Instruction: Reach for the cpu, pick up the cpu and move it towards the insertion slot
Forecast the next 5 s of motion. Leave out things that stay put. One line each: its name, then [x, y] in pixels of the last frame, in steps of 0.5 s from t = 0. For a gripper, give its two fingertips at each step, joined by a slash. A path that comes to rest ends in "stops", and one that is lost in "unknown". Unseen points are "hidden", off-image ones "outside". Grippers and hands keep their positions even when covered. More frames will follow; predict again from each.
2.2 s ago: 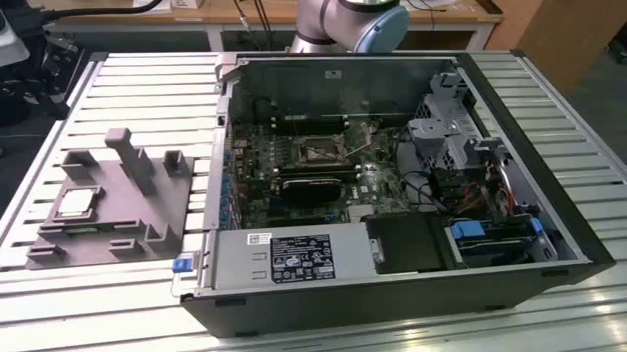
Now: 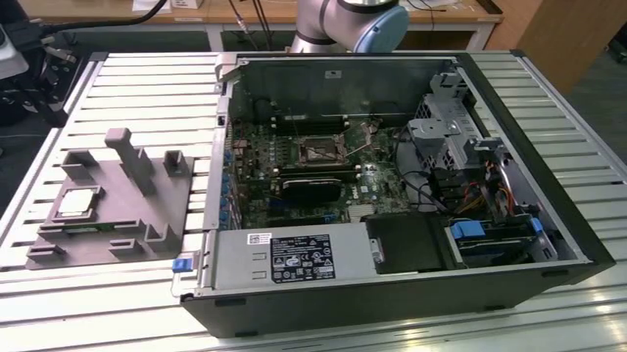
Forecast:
gripper: [69, 123]/[69, 123] [68, 125]/[68, 125] [67, 127]/[66, 127] [65, 130]/[65, 130] [64, 133]/[64, 133] [63, 137]/[63, 137] [64, 142]/[64, 142] [65, 146]/[65, 146] [67, 150]/[66, 150] [67, 153]/[67, 153] [69, 158]/[69, 158]

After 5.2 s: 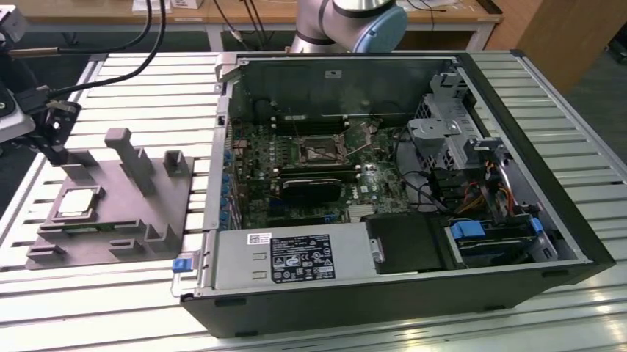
gripper: [70, 160]/[70, 160] [72, 164]/[72, 164] [72, 168]/[72, 168] [72, 172]/[72, 172] [73, 176]/[72, 176] [72, 180]/[72, 180] [73, 184]/[72, 184] [74, 188]/[74, 188] [76, 192]/[76, 192] [79, 196]/[79, 196] [81, 200]/[81, 200]

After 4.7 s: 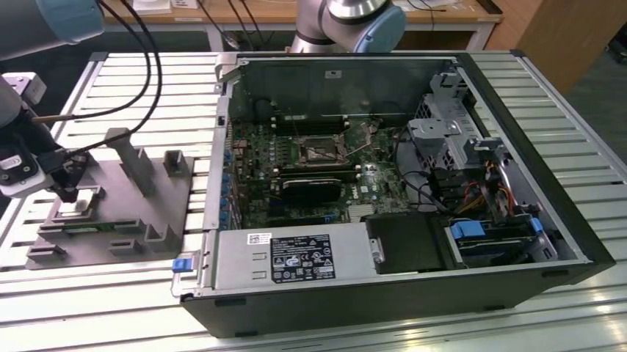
gripper: [80, 197]/[80, 197] [82, 200]/[81, 200] [83, 200]/[82, 200] [83, 201]/[82, 201] [83, 202]/[82, 202] [84, 202]/[81, 202] [90, 201]/[75, 202] [96, 200]/[68, 202] stops

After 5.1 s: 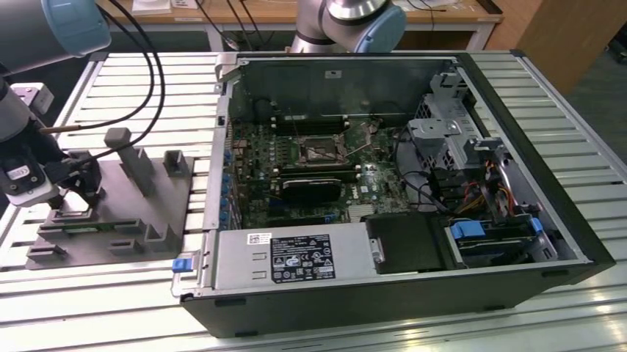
silver CPU chip: [76, 201] [76, 201] [76, 201] [76, 201] [76, 201] [76, 201] [73, 199] [69, 195] [65, 192] [62, 189] [58, 185]
gripper: [100, 202]/[68, 204] [100, 202]/[68, 204] [100, 203]/[68, 205] [101, 203]/[68, 205] [99, 203]/[70, 206] [99, 204]/[70, 206] [97, 201]/[68, 203] [93, 196]/[63, 198] [90, 193]/[60, 195] [88, 191]/[57, 193] [85, 187]/[54, 189]

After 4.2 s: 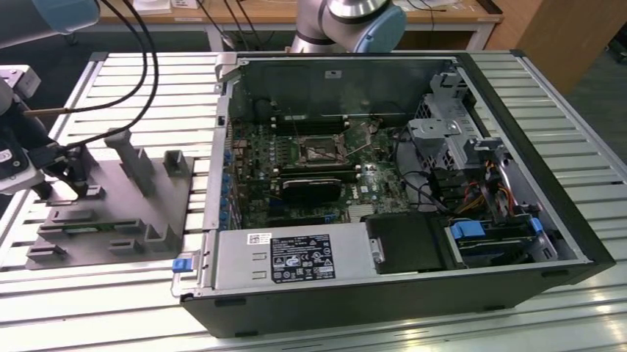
silver CPU chip: [64, 191] [60, 187] [57, 184] [53, 180] [50, 177] [46, 173] [41, 169] [38, 166] [34, 162] [29, 158] [25, 155]
gripper: [89, 192]/[59, 194] [87, 189]/[56, 191] [84, 186]/[53, 188] [81, 182]/[49, 184] [77, 178]/[45, 180] [74, 175]/[41, 177] [71, 171]/[37, 173] [67, 166]/[33, 168] [64, 163]/[29, 165] [61, 159]/[26, 161] [58, 156]/[22, 158]

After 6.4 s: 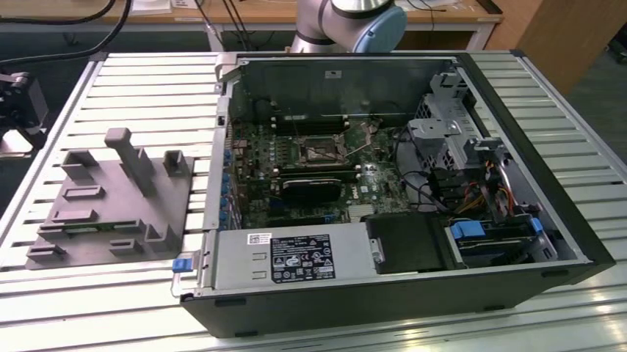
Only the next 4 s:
silver CPU chip: [14, 144] [9, 139] [5, 135] [2, 130] hidden hidden hidden hidden hidden
gripper: [48, 144]/[11, 146] [44, 140]/[6, 142] [40, 136]/[2, 137] [36, 131]/outside [30, 124]/outside [24, 117]/outside [17, 109]/outside [10, 101]/outside [8, 99]/outside

